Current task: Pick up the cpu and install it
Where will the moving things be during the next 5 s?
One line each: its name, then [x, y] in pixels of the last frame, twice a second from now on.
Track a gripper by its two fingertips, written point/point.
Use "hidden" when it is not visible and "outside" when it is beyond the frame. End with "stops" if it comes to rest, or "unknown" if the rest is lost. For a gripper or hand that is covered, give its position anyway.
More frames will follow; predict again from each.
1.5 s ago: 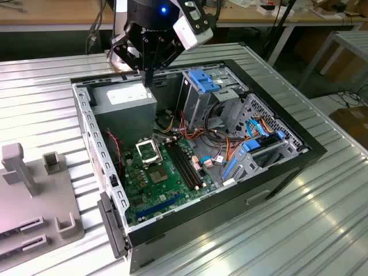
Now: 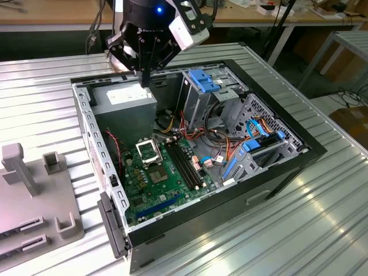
gripper: [144, 84]/[144, 84] [142, 85]/[141, 85] [140, 85]/[140, 85] [139, 85]/[138, 85] [137, 85]/[137, 85] [136, 86]/[135, 86] [134, 86]/[134, 86] [132, 86]/[132, 86] [131, 86]/[130, 86] [129, 87]/[128, 87] [126, 87]/[126, 87]

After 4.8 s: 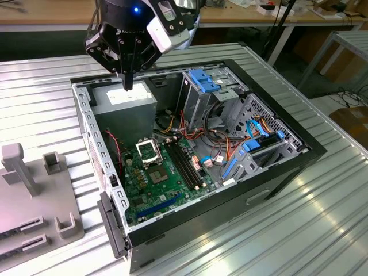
gripper: [127, 87]/[127, 87] [125, 87]/[125, 87] [123, 88]/[123, 88] [121, 88]/[121, 88] [119, 88]/[119, 88] [118, 88]/[117, 89] [116, 89]/[115, 89] [114, 89]/[114, 89] [113, 89]/[112, 89] [111, 89]/[111, 89] [110, 90]/[109, 90]

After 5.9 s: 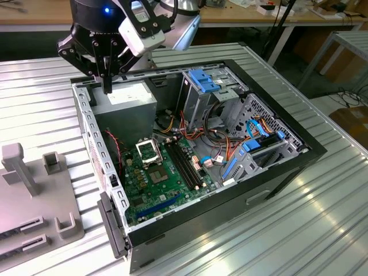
gripper: [107, 90]/[107, 90] [106, 90]/[105, 91] [104, 91]/[104, 91] [102, 91]/[102, 91] [101, 91]/[101, 91] [100, 92]/[99, 92] [98, 92]/[98, 92] [97, 92]/[96, 92] [95, 92]/[95, 92] [94, 93]/[93, 93] [92, 93]/[92, 93]

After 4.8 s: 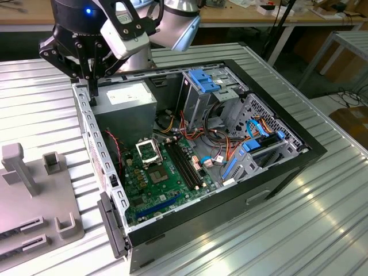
gripper: [93, 93]/[93, 93] [91, 93]/[90, 93] [89, 93]/[89, 93] [88, 94]/[88, 94] [88, 94]/[88, 94] [86, 94]/[86, 94] [85, 94]/[85, 94] [84, 94]/[83, 94] [83, 94]/[82, 94] stops

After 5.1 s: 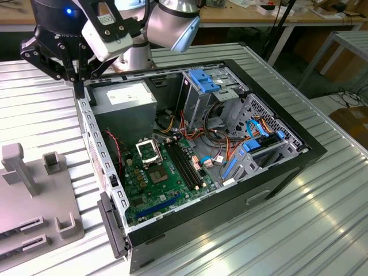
gripper: [80, 95]/[79, 95] [78, 95]/[78, 95] [77, 95]/[77, 95] [76, 95]/[76, 95] [75, 96]/[75, 96] [74, 96]/[74, 96] [73, 96]/[73, 96] [72, 96]/[71, 96] stops

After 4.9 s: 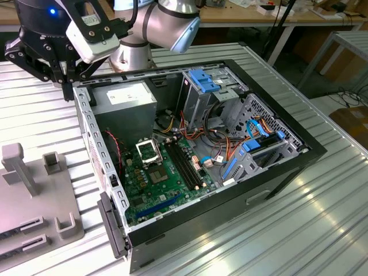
gripper: [69, 97]/[69, 97] [68, 97]/[68, 97] [67, 97]/[66, 97] [66, 97]/[65, 97] [63, 98]/[63, 98] [60, 98]/[59, 98] [57, 99]/[56, 99] [52, 99]/[52, 99] [49, 100]/[48, 100] [46, 100]/[46, 100] [44, 101]/[44, 101]

